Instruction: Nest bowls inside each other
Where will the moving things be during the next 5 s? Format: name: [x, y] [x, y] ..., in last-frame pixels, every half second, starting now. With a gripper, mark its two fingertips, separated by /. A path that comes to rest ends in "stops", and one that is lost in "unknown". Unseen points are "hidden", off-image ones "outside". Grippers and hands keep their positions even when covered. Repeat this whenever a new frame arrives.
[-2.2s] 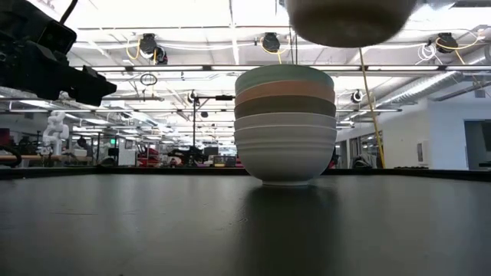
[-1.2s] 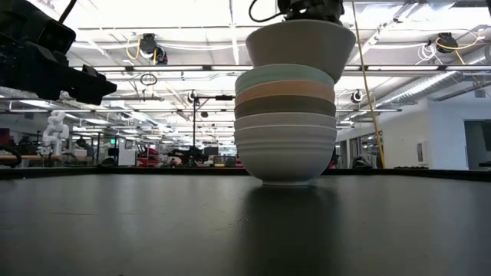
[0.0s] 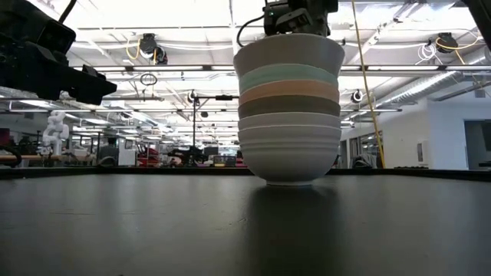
left gripper: [117, 86]/[116, 90] [117, 94]/[116, 97] [117, 94]/[116, 97] [117, 92]/[116, 95] [118, 90]/[117, 94] [119, 86]/[119, 90] [125, 78]/[125, 82] [129, 73]/[128, 77] [129, 73]/[129, 77] [128, 74]/[128, 77] [130, 83]/[130, 87]
right gripper: [305, 72]/[309, 78] [302, 74]/[307, 80] [299, 77]/[308, 84] [300, 68]/[310, 77] [301, 59]/[312, 69] [306, 53]/[317, 63] [328, 56]/[332, 61] [342, 65]/[343, 69] [350, 71]/[352, 75] [369, 56]/[370, 60] [377, 61]/[377, 64]

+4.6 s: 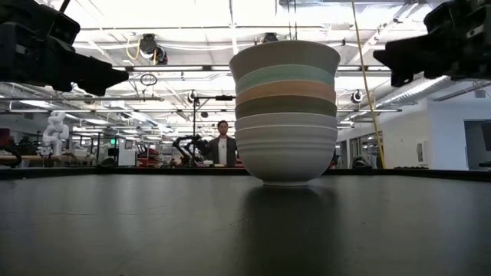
left gripper: [128, 74]/[127, 77] [131, 80]/[130, 84] [133, 68]/[132, 71] [128, 67]/[127, 71] [122, 77]/[121, 81] [122, 79]/[121, 83] [121, 79]/[120, 83] [119, 80]/[118, 84] [117, 82]/[116, 86] [119, 69]/[118, 73] [117, 70]/[116, 75]
right gripper: [373, 53]/[374, 57] [379, 58]/[380, 62] [390, 44]/[390, 48] [380, 61]/[381, 64] [371, 70]/[371, 74] [368, 76]/[369, 80] [367, 80]/[368, 84] [369, 81]/[369, 85] [374, 75]/[375, 79] stops

